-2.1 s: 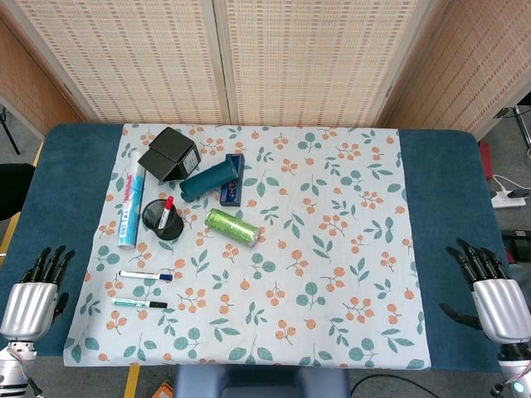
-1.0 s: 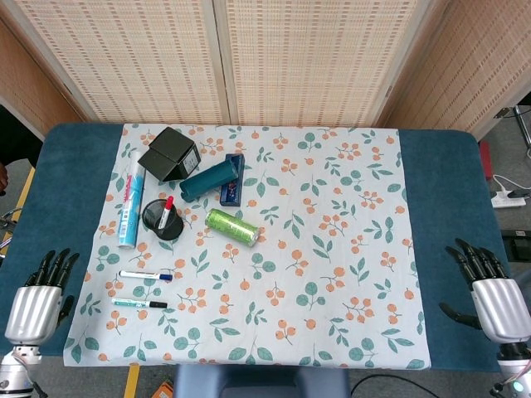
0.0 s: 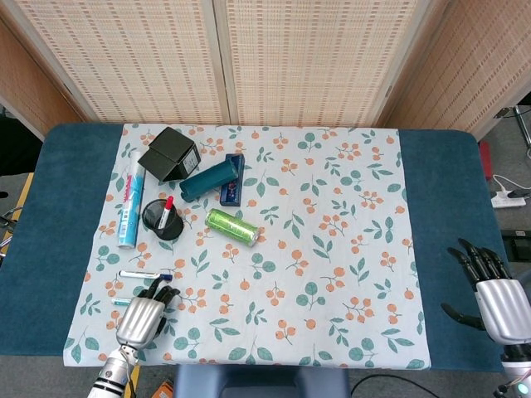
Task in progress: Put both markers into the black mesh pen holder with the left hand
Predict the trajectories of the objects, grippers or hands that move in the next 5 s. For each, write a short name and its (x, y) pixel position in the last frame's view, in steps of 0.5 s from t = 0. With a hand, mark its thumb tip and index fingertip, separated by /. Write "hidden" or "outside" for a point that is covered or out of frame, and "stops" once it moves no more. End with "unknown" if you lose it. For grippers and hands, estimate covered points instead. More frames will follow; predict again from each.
green-and-white marker with black cap: (139, 303) (139, 303) (139, 303) (139, 303) (137, 299) (136, 268) (143, 224) (152, 216) (157, 221) (161, 223) (161, 223)
left robot hand: (165, 318)/(178, 292) (158, 311)/(168, 294) (155, 309)/(162, 295) (154, 308)/(158, 296) (151, 304)/(154, 294) (151, 275)/(153, 266) (158, 227)/(161, 218) (166, 211)/(171, 201) (160, 214)/(166, 201) (149, 234)/(158, 216) (149, 300)/(157, 278)
right robot hand: (441, 304)/(448, 249) (441, 304)/(447, 250) (441, 304)/(446, 252) (441, 304)/(446, 255) (442, 304)/(446, 259) (444, 303)/(448, 260) (447, 302)/(452, 258) (449, 300)/(454, 256) (447, 301)/(452, 257) stops

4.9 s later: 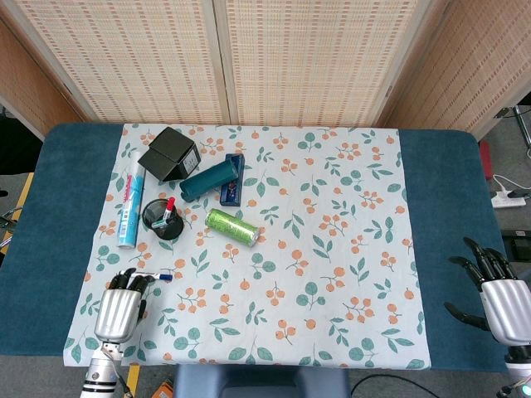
white marker with blue cap: (145, 275) (145, 275) (147, 272) (146, 271) (143, 271) (129, 252) (114, 215) (150, 213) (159, 217) (165, 220) (166, 221)
left robot hand: (144, 301)/(153, 279) (165, 298)/(174, 278) (163, 284)/(170, 267) (163, 281)/(170, 267) (162, 281)/(164, 269) (147, 266)/(150, 256) (129, 230)/(134, 220) (162, 219)/(166, 204) (165, 222)/(172, 195) (149, 227)/(155, 197) (81, 271)/(88, 233)
right robot hand: (445, 303)/(449, 259) (446, 303)/(450, 259) (442, 302)/(446, 260) (442, 302)/(446, 260) (443, 303)/(446, 263) (445, 302)/(448, 265) (445, 301)/(449, 264) (446, 300)/(450, 263) (444, 300)/(448, 263) (442, 301)/(446, 264) (439, 304)/(441, 266)

